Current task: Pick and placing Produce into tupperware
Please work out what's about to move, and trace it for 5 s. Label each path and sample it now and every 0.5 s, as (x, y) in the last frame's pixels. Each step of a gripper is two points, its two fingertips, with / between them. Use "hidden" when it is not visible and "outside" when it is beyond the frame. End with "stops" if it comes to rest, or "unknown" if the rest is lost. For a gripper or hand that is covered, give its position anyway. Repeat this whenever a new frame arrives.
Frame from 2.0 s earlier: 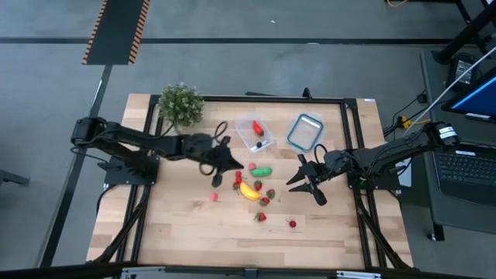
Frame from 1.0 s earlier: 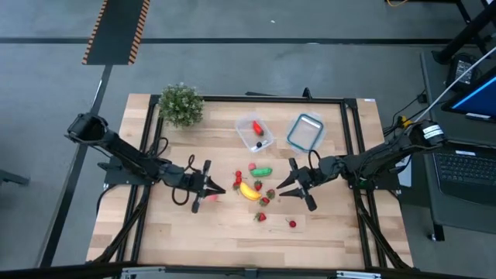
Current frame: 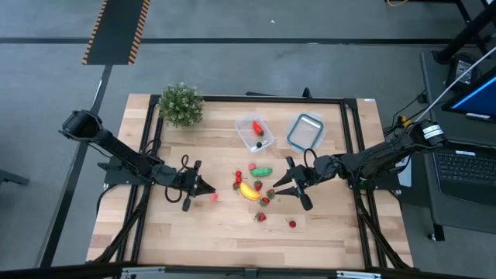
robot's left gripper: (216, 191)/(216, 192) (219, 189)/(218, 197) (216, 184)/(215, 192) (215, 183)/(215, 192) (214, 189)/(214, 197) (213, 194)/(212, 202) (213, 193)/(212, 201) (215, 190)/(215, 198) (217, 188)/(218, 196) (220, 191)/(220, 199) (222, 193)/(222, 201)

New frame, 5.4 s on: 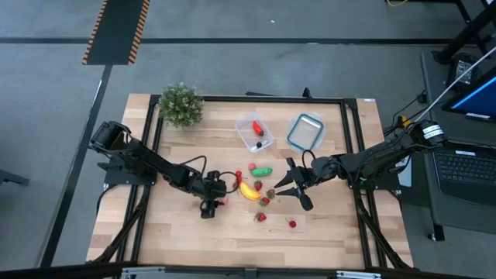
pink toy radish: (224, 200) (225, 199) (224, 199) (222, 194) (217, 184) (214, 175) (214, 176) (217, 168) (220, 161) (228, 154) (239, 145)
robot's left gripper: (225, 196)/(224, 204) (225, 197)/(225, 201) (224, 201)/(223, 203) (220, 191)/(220, 193) (215, 177)/(215, 179) (215, 175)/(214, 177) (215, 175)/(215, 177) (218, 165)/(218, 167) (220, 162)/(220, 164) (229, 155)/(230, 157) (244, 144)/(244, 146)

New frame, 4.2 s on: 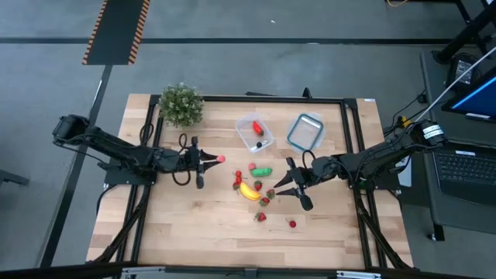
pink toy radish: (221, 159) (232, 150) (243, 141) (252, 134) (251, 133) (250, 133) (251, 136) (253, 143) stops
robot's left gripper: (222, 159)/(222, 161) (236, 152)/(236, 154) (248, 140)/(248, 142) (251, 133)/(251, 135) (247, 133)/(248, 135) (248, 131)/(249, 134) (249, 129)/(250, 134) (252, 133)/(253, 138) (251, 149)/(250, 154) (236, 163)/(235, 167) (215, 173)/(214, 176)

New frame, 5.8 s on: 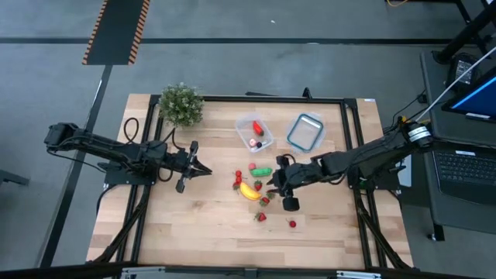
green toy cucumber: (260, 172) (260, 172) (260, 172) (260, 172) (260, 172) (260, 172) (260, 172) (259, 171) (258, 171) (269, 176) (278, 182)
robot's right gripper: (269, 193)/(268, 186) (261, 185)/(261, 179) (262, 179)/(261, 170) (263, 177)/(263, 167) (264, 182)/(264, 171) (263, 178)/(264, 173) (264, 179)/(265, 173) (261, 175)/(261, 169) (263, 177)/(264, 171) (270, 183)/(270, 176) (279, 191)/(278, 184)

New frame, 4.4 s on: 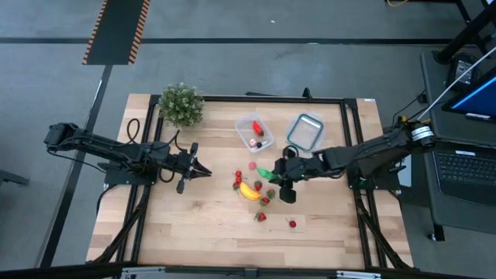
green toy cucumber: (267, 174) (276, 181) (283, 183) (283, 168) (277, 157) (270, 148) (260, 139) (250, 130) stops
robot's right gripper: (270, 181)/(270, 175) (276, 187)/(276, 181) (284, 192)/(282, 186) (280, 172)/(281, 166) (279, 164)/(280, 159) (270, 153)/(272, 148) (254, 141)/(256, 136) (250, 135)/(252, 131) stops

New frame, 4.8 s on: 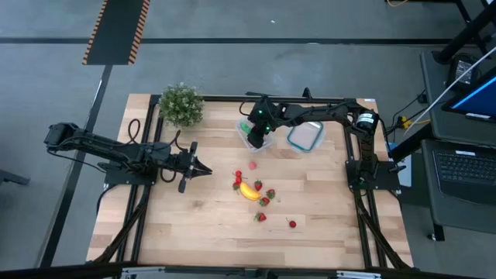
robot's left gripper: (212, 172)/(212, 173) (212, 172)/(212, 173) (212, 172)/(212, 173) (212, 172)/(212, 173) (212, 172)/(212, 173) (212, 172)/(212, 173) (212, 172)/(212, 173) (213, 172)/(212, 174) (227, 182)/(227, 183) (242, 182)/(241, 187) (248, 187)/(245, 194)
robot's right gripper: (249, 136)/(251, 133) (250, 137)/(252, 134) (250, 137)/(252, 133) (248, 136)/(251, 132) (246, 134)/(247, 131) (244, 142)/(244, 141) (257, 163)/(257, 163) (269, 179)/(269, 179) (279, 181)/(279, 181) (287, 189)/(287, 188) (288, 190)/(288, 189)

